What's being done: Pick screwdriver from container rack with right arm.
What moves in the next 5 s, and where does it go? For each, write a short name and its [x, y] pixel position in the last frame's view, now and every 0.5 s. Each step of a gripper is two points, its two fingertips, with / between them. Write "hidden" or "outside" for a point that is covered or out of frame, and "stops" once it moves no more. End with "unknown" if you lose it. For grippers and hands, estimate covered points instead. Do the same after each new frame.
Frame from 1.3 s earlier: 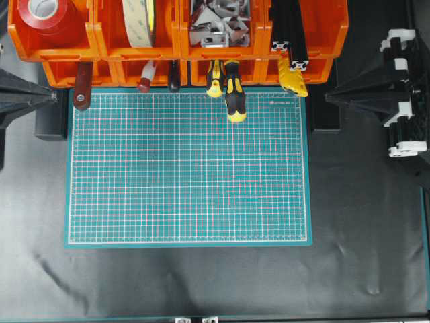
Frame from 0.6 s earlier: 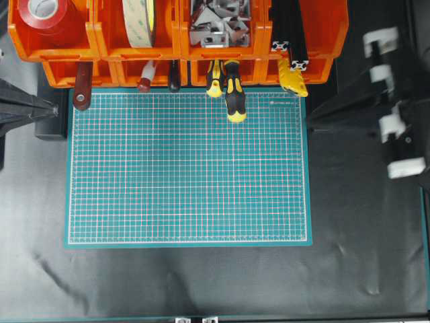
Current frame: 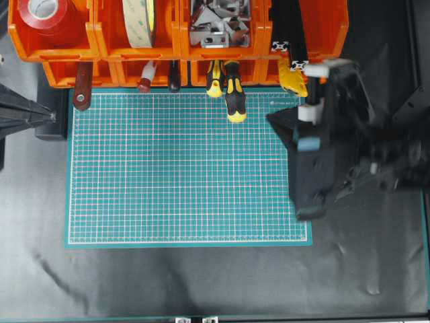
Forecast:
large yellow-black screwdriver: [233, 79] [233, 79] [233, 79] [233, 79] [233, 79] [234, 81] [245, 92] [262, 112] [287, 149] [283, 204] [250, 214]
robot's left gripper: [58, 113]/[57, 119] [60, 114]/[59, 120] [62, 115]/[61, 121] [62, 118]/[61, 123] [61, 121]/[60, 126] [61, 123]/[60, 128] [60, 126]/[59, 132] [60, 128]/[58, 134] [60, 129]/[58, 135] [47, 127]/[45, 133] [32, 122]/[30, 128]
robot's right gripper: [271, 121]/[271, 114] [275, 135]/[277, 129] [253, 158]/[258, 120] [237, 125]/[241, 90] [231, 117]/[233, 82] [232, 111]/[234, 90] [242, 116]/[247, 97] [269, 142]/[273, 123] [300, 179]/[307, 165] [307, 245]/[313, 235] [261, 262]/[260, 251]

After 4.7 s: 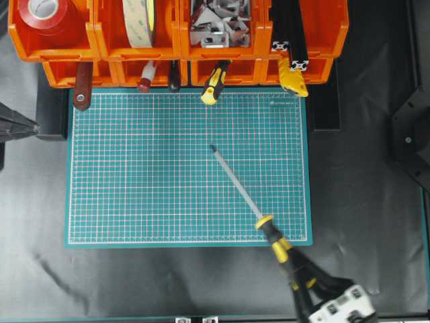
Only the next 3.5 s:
large yellow-black screwdriver: [270, 230] [235, 202] [200, 174] [196, 172] [206, 174] [220, 176] stops
robot's right gripper: [286, 266]/[289, 257] [240, 242]/[234, 230] [212, 196]/[204, 181] [220, 204]/[212, 186] [224, 226]/[209, 195] [217, 231]/[209, 193] [235, 219]/[242, 170] [267, 180]/[283, 126]

